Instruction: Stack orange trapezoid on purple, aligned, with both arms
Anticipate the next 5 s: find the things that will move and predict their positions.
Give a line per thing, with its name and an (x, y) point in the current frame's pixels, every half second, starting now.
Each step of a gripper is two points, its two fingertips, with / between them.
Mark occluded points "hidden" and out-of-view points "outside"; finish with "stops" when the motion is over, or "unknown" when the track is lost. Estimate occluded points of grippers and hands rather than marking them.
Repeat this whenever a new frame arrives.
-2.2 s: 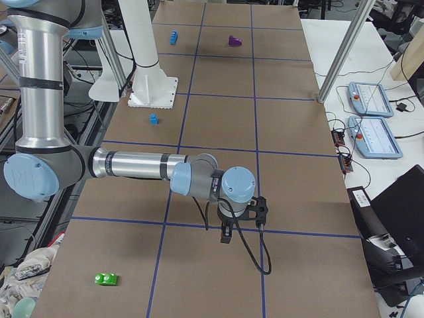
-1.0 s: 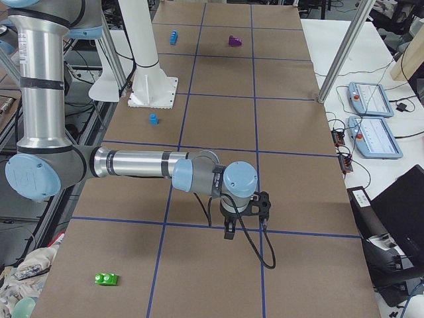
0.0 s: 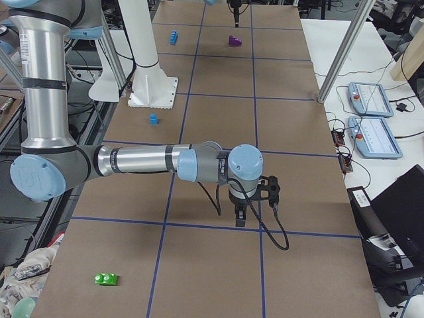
purple trapezoid block: (235, 41) (235, 41) (235, 42) (235, 41) (234, 40) (239, 54) (245, 70) (247, 82) (246, 88) (245, 95) (244, 95)
robot's left gripper: (235, 28)/(235, 35) (235, 34)/(235, 41) (233, 37)/(232, 44) (232, 40)/(231, 45) (230, 41)/(230, 43) (236, 49)/(235, 51) (244, 74)/(243, 77) (243, 86)/(241, 89) (240, 92)/(238, 96) (242, 92)/(240, 96) (243, 89)/(238, 98)

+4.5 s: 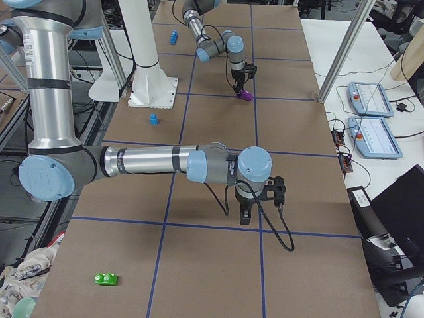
orange trapezoid block: hidden hidden (219, 175) (219, 175) (219, 175) (219, 175) (219, 175) (219, 176) (223, 169) (234, 148) (245, 126)
robot's left gripper: (242, 92)/(240, 96) (243, 89)/(238, 98) (248, 82)/(243, 91) (246, 65)/(242, 75) (247, 62)/(243, 71) (247, 62)/(243, 71) (246, 61)/(242, 70) (245, 60)/(241, 69) (245, 60)/(241, 69) (247, 56)/(243, 65) (251, 40)/(248, 48)
robot's right gripper: (244, 194)/(244, 218) (245, 192)/(244, 216) (244, 175)/(244, 197) (233, 163)/(234, 183) (224, 160)/(223, 177) (219, 164)/(218, 180) (219, 167)/(219, 181) (219, 170)/(218, 181) (217, 173)/(216, 179) (226, 151)/(225, 157) (244, 118)/(243, 124)

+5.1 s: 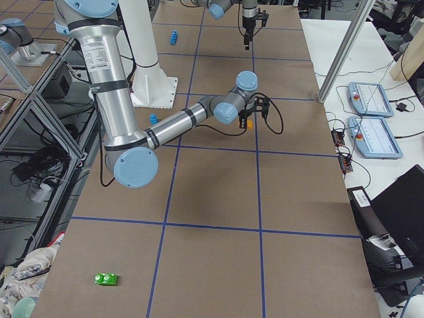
orange trapezoid block: (246, 123) (247, 101) (248, 82) (244, 84) (243, 85) (243, 85) (243, 86) stops
robot's left gripper: (252, 37)/(248, 45) (254, 18)/(250, 26) (252, 13)/(248, 20) stops
robot's right gripper: (245, 114)/(244, 120) (248, 87)/(247, 92) (246, 81)/(244, 85) (242, 83)/(240, 87) (242, 84)/(239, 87) (242, 86)/(239, 89) (241, 86)/(239, 89) stops

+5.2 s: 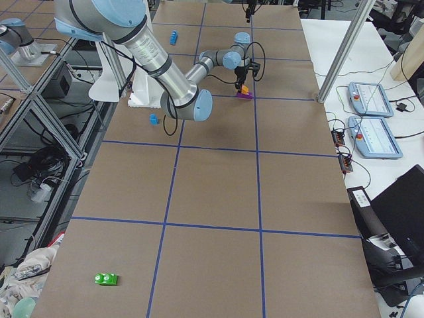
robot's left gripper: (252, 15)/(248, 23) (252, 16)/(248, 23) (253, 14)/(249, 21) (249, 3)/(244, 9) outside/(243, 4) outside outside outside/(232, 1) stops
robot's right gripper: (241, 89)/(239, 93) (243, 86)/(240, 92) (250, 75)/(245, 85) (256, 89)/(253, 101) (264, 126)/(266, 142) (256, 160)/(258, 178) (253, 184)/(254, 205) (247, 195)/(247, 217) (239, 202)/(238, 225) (230, 202)/(228, 226) (231, 204)/(230, 228)

